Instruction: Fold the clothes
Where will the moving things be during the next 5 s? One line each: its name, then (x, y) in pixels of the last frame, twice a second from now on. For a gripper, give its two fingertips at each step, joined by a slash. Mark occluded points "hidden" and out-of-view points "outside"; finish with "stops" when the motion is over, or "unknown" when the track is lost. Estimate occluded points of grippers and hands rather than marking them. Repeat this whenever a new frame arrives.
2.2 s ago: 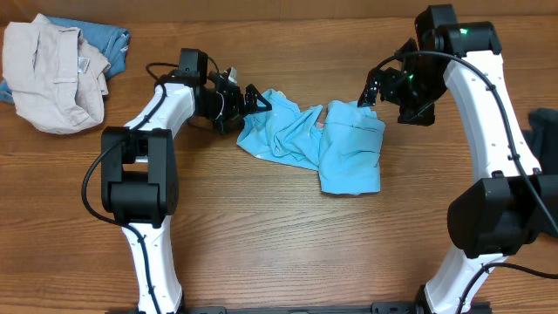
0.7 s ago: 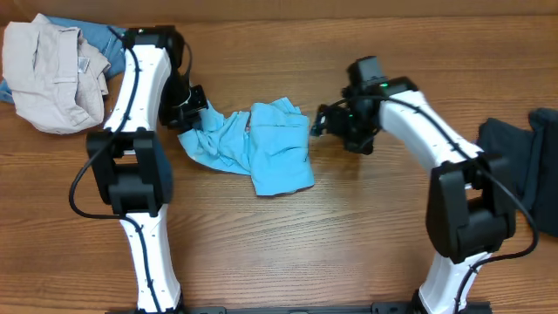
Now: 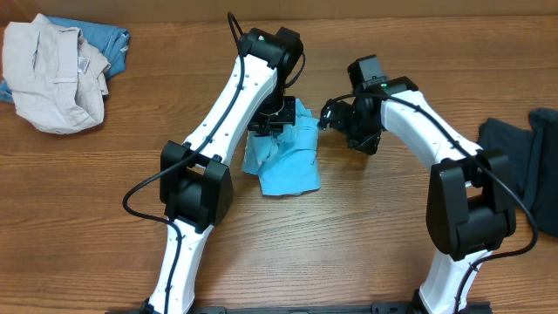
light blue t-shirt: (283, 152) (285, 153) (283, 152) (281, 151) (281, 151) (282, 151) (284, 151) (307, 156) (336, 160) (362, 158) (375, 161)
robot's left gripper: (271, 136)/(273, 136) (270, 139)/(279, 139) (292, 143)/(303, 144) (176, 100)/(218, 84) (171, 121)/(212, 107) stops
robot's right gripper: (320, 129)/(353, 147) (321, 137)/(353, 154) (327, 140)/(360, 158) (301, 121)/(330, 131) (269, 121)/(299, 124) (263, 125)/(284, 126) (291, 136)/(291, 136) (331, 155)/(332, 156) (355, 152)/(357, 152) (374, 135)/(375, 135) (399, 148)/(406, 151)

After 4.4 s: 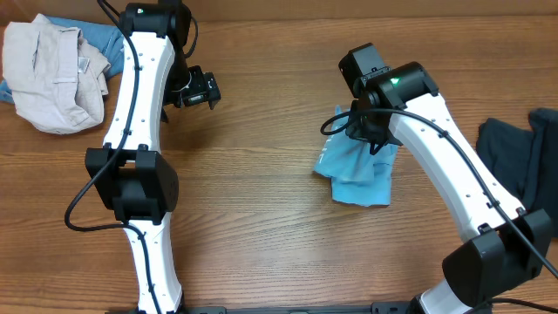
light blue t-shirt: (359, 158) (373, 161) (384, 163) (384, 163) (385, 165) (390, 175) (391, 178) stops
robot's right gripper: (373, 135)/(374, 135) (404, 142)/(409, 144) (408, 163)/(441, 178) (408, 130)/(439, 148) (402, 154)/(411, 161) (416, 167)/(418, 168) (408, 184)/(409, 186) (411, 196)/(417, 201) (394, 163)/(418, 183) (379, 205)/(381, 207) (420, 179)/(426, 184)

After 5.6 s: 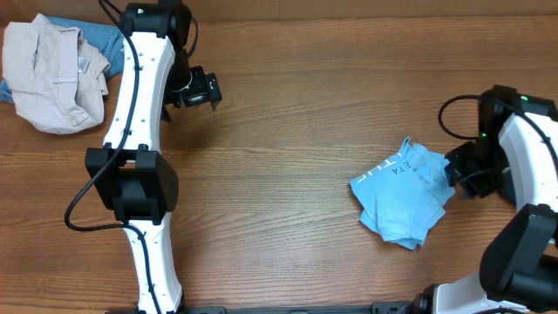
light blue t-shirt: (404, 192) (404, 192) (398, 190) (380, 177) (355, 157) (340, 146) (342, 151) (348, 158) (353, 156) (358, 160) (340, 155)
robot's left gripper: (171, 120)/(213, 108) (309, 126)/(347, 134) (294, 136)/(331, 140) (278, 129)/(315, 132) (283, 104)/(316, 114) (307, 106)/(338, 113) (303, 143)/(336, 145) (318, 160)/(351, 158) (304, 132)/(336, 135) (327, 149)/(357, 153) (339, 158)/(341, 158)
robot's right gripper: (451, 187)/(461, 197) (457, 171)/(479, 209) (444, 224)/(445, 225) (362, 178)/(367, 183) (394, 160)/(397, 163) (391, 162)/(394, 166) (391, 165)/(394, 168) (390, 163)/(393, 166) (388, 161)/(397, 172) stops

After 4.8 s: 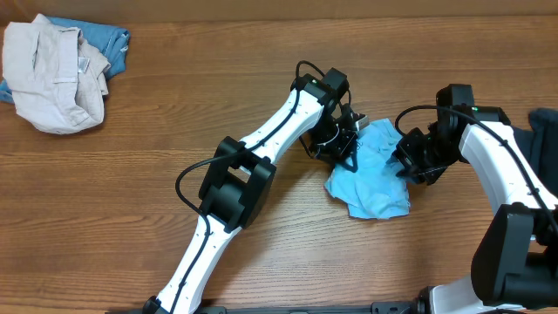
light blue t-shirt: (370, 170) (307, 137) (306, 126) (312, 118) (224, 84) (92, 40) (54, 69) (40, 119) (40, 125) stops
robot's left gripper: (348, 166)/(356, 168) (262, 137)/(276, 132) (285, 135)/(315, 127) (295, 123)/(297, 122) (206, 87)/(208, 85) (77, 37)/(79, 35) (32, 77)/(34, 74) outside/(7, 83) outside/(4, 77) outside (35, 245)/(29, 201)
robot's right gripper: (388, 163)/(397, 174) (384, 155)/(395, 167) (349, 130)/(369, 146) (349, 127)/(369, 146) (367, 136)/(387, 157) (367, 141)/(387, 162) (367, 146)/(388, 166) (366, 150)/(388, 169) (366, 149)/(388, 168) (364, 147)/(384, 167) (363, 151)/(383, 171)

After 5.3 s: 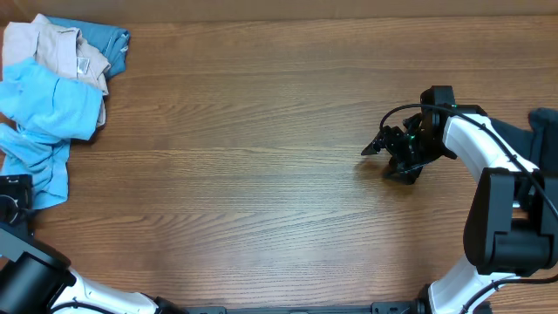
light blue t-shirt: (40, 127) (40, 127) (44, 113) (50, 102) (53, 97) (52, 97) (51, 94) (51, 94) (49, 93) stops
robot's left gripper: (35, 231)/(33, 190) (26, 230)/(25, 193) (14, 174)/(14, 173) (35, 72)/(35, 71) (66, 67)/(66, 66) (28, 77)/(40, 46) (18, 49)/(20, 44) (53, 117)/(53, 117) (49, 113)/(49, 113) (27, 93)/(30, 87) (45, 66)/(54, 52)
robot's right gripper: (363, 155)/(384, 175) (363, 158)/(384, 179) (363, 158)/(384, 178) (363, 156)/(384, 176) (364, 161)/(385, 181) (364, 164)/(386, 185) (364, 164)/(386, 185) (364, 161)/(385, 181) (364, 161)/(386, 182) (364, 166)/(386, 187) (364, 166)/(386, 187)

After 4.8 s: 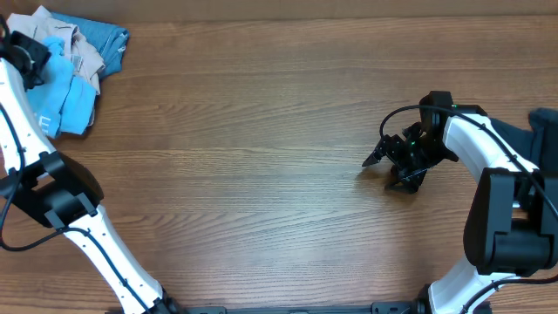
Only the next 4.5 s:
robot's left gripper: (38, 71)/(46, 57) (52, 90)/(68, 68) outside (7, 131)/(82, 121) (100, 241)/(180, 253) (149, 192)/(193, 203) (148, 191)/(191, 197) stops
robot's right gripper: (364, 166)/(386, 187) (364, 166)/(386, 187) (375, 149)/(396, 168) (408, 162)/(446, 181) (422, 183)/(462, 194) (425, 188)/(466, 196) (451, 217)/(498, 223) (447, 235)/(495, 250) (443, 182)/(495, 185) (412, 174)/(459, 169)

